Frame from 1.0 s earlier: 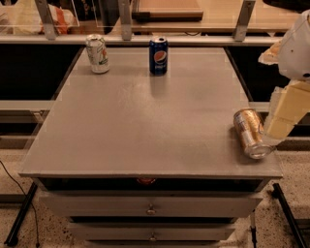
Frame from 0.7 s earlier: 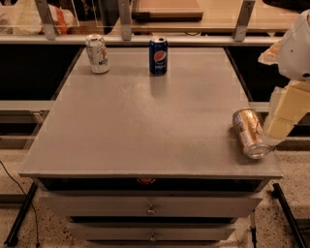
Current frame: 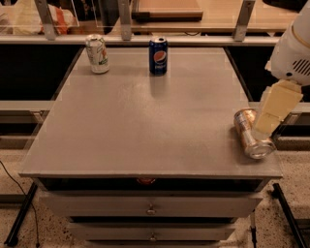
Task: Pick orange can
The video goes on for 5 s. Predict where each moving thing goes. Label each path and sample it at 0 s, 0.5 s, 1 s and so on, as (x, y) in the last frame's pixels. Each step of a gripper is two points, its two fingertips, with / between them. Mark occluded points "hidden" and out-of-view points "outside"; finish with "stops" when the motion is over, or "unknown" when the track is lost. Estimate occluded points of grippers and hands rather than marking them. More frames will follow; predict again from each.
orange can: (254, 134) (254, 134) (254, 134) (254, 134) (254, 134) (254, 134) (256, 132) (258, 130) (260, 124) (262, 116) (264, 107)
robot gripper: (258, 137)/(268, 68) (252, 136)/(275, 76) (246, 135)/(283, 85) (239, 136)/(290, 95) (231, 137)/(294, 103) (228, 141)/(291, 113) (233, 141)/(284, 120) (242, 141)/(275, 124) (249, 138)/(274, 121) (251, 129)/(276, 112) (253, 121)/(278, 103)

